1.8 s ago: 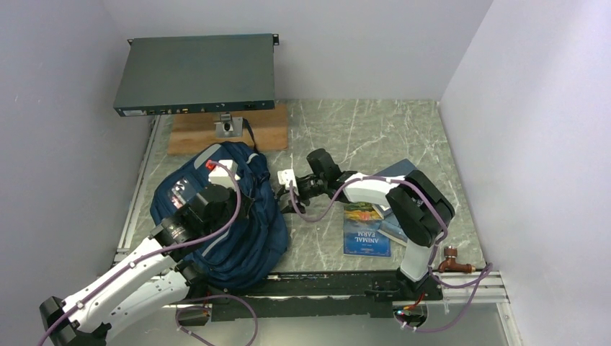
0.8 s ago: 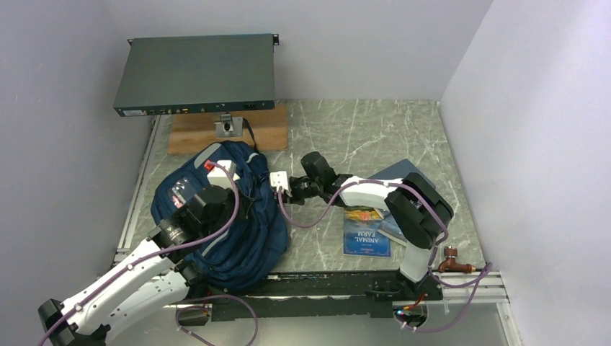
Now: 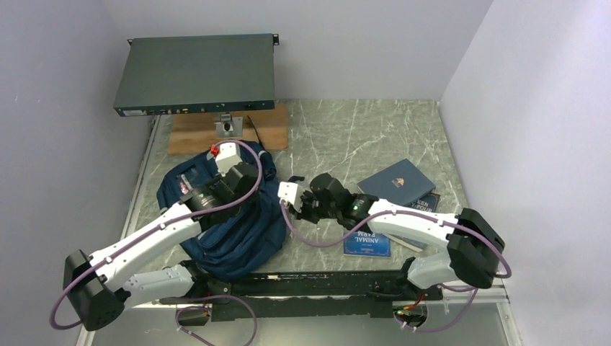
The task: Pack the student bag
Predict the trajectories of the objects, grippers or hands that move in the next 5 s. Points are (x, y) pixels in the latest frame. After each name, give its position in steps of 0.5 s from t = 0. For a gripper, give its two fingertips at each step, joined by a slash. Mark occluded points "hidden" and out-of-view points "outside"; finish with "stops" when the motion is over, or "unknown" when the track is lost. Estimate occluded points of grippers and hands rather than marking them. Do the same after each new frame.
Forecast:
navy blue backpack: (225, 209) (240, 205) (251, 207) (254, 212) (257, 210) (269, 203) (277, 192) stops
left gripper: (258, 183)/(255, 187) (281, 187)/(278, 191) (288, 193)/(283, 200) (292, 217)/(284, 229) (308, 209)/(302, 219) (317, 199)/(312, 206) (316, 196)/(312, 202) (311, 198)/(306, 204) stops
right gripper: (285, 207)/(287, 212) (295, 231)/(297, 236) (307, 232)/(308, 237) (308, 237)/(309, 243) (314, 236)/(316, 242) (325, 230)/(327, 236) (317, 242)/(324, 251) (318, 230)/(333, 239) (317, 229)/(331, 237) (315, 228)/(325, 236) (311, 230)/(317, 238)

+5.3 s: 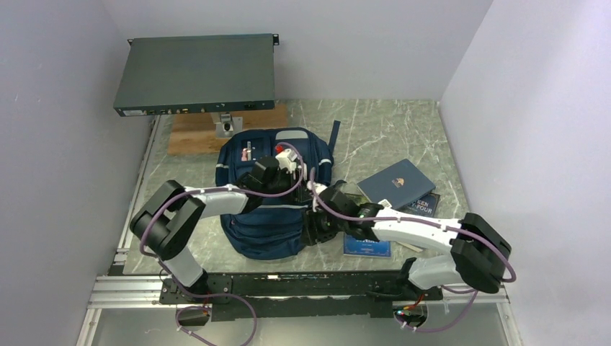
navy blue backpack: (273, 192) (273, 192) (273, 192) (273, 192) (273, 192) (273, 192) (274, 192) (278, 188) (282, 183) stops
left gripper: (309, 194)/(305, 200) (307, 204)/(291, 215) (335, 230)/(330, 241) (353, 231)/(348, 241) (357, 233)/(352, 242) (355, 233)/(350, 242) (337, 233)/(332, 240) (299, 233)/(296, 239) (255, 219)/(252, 224) (247, 216)/(244, 221) (246, 221)/(243, 225)
right gripper: (303, 238)/(312, 246) (315, 213)/(330, 222) (328, 196)/(333, 209) (331, 196)/(335, 206) (331, 197)/(335, 207) (331, 198)/(335, 208) (329, 200)/(333, 208) (330, 201)/(333, 206) (338, 189)/(340, 194) (319, 207)/(323, 213) (283, 241)/(289, 247)

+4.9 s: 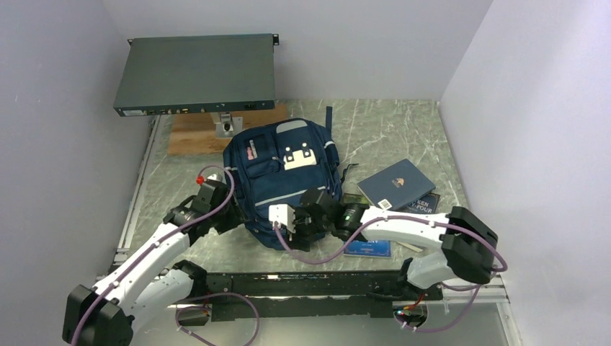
right gripper: (285, 241)/(291, 247) (273, 241)/(278, 246) (269, 240)/(275, 245) (266, 239)/(272, 244) (263, 238)/(268, 243) (260, 238)/(266, 243) (268, 233)/(274, 238) (276, 228)/(282, 233) stops

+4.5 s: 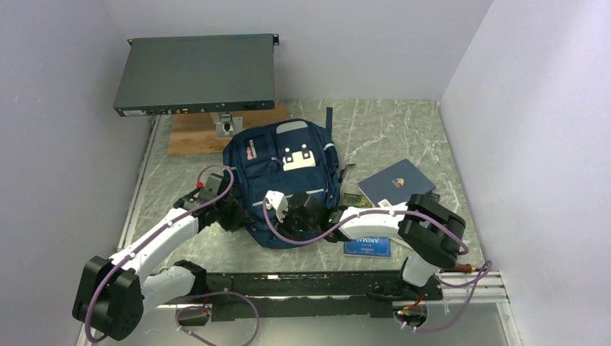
dark blue book with gold emblem: (396, 186) (396, 186) (396, 186) (396, 186) (396, 186) (396, 186) (395, 186) (387, 176) (383, 155) (316, 180) (291, 189)
left gripper: (252, 221)/(249, 225) (249, 220)/(246, 224) (245, 220)/(242, 224) (238, 208)/(232, 215) (233, 195)/(222, 206) (269, 202)/(243, 216) (281, 220)/(253, 229) (280, 216)/(251, 228) (294, 183)/(264, 194) (299, 179)/(269, 189) (285, 191)/(258, 202)
right gripper: (276, 227)/(282, 233) (275, 228)/(281, 234) (274, 228)/(280, 234) (273, 228)/(282, 237) (283, 224)/(297, 236) (381, 190)/(394, 205) (398, 188)/(406, 209) (395, 185)/(401, 197) (397, 163)/(406, 177) (340, 177)/(349, 187) (310, 189)/(324, 197)

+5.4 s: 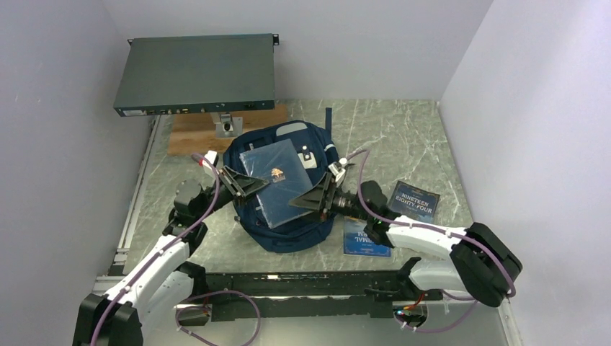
navy blue backpack: (285, 185) (285, 185) (285, 185) (285, 185) (285, 185) (285, 185) (285, 183) (289, 190) (301, 201) stops
dark blue book with gold emblem: (280, 184) (317, 186) (354, 188) (401, 189) (391, 195) (380, 200) (349, 218) (311, 216) (312, 194) hidden hidden
left gripper: (269, 184)/(244, 197) (281, 198)/(260, 211) (293, 213)/(276, 225) (310, 223)/(296, 235) (316, 220)/(305, 229) (320, 218)/(314, 223) (323, 196)/(318, 200) (324, 181)/(319, 185) (320, 178)/(315, 182) (322, 182)/(317, 186) (318, 188)/(313, 192)
right gripper: (288, 202)/(307, 209) (322, 203)/(336, 211) (356, 204)/(364, 214) (399, 205)/(403, 215) (392, 209)/(397, 219) (384, 214)/(391, 223) (362, 228)/(370, 235) (327, 221)/(335, 227) (331, 196)/(337, 204) (323, 198)/(328, 206) (320, 199)/(323, 210)

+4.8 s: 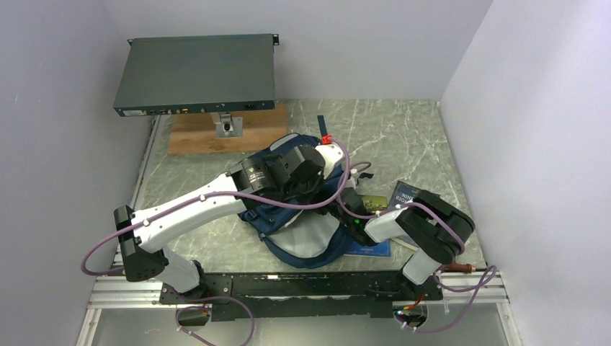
navy blue backpack: (300, 203) (311, 204) (317, 205) (302, 200) stops
dark blue book with gold emblem: hidden hidden (314, 197) (305, 186) (305, 186) hidden hidden hidden hidden hidden hidden
left gripper: (323, 186)/(318, 190) (308, 191)/(304, 195) (299, 193)/(294, 196) (293, 189)/(288, 193) (287, 189)/(283, 192) (288, 196)/(283, 200) (331, 213)/(318, 219) (376, 228)/(360, 235) (389, 223)/(379, 232) stops
right gripper: (318, 199)/(323, 207) (323, 199)/(323, 216) (327, 201)/(321, 224) (323, 202)/(304, 224) (340, 192)/(321, 213) (365, 183)/(358, 202) (388, 184)/(383, 198) (411, 185)/(404, 196) stops

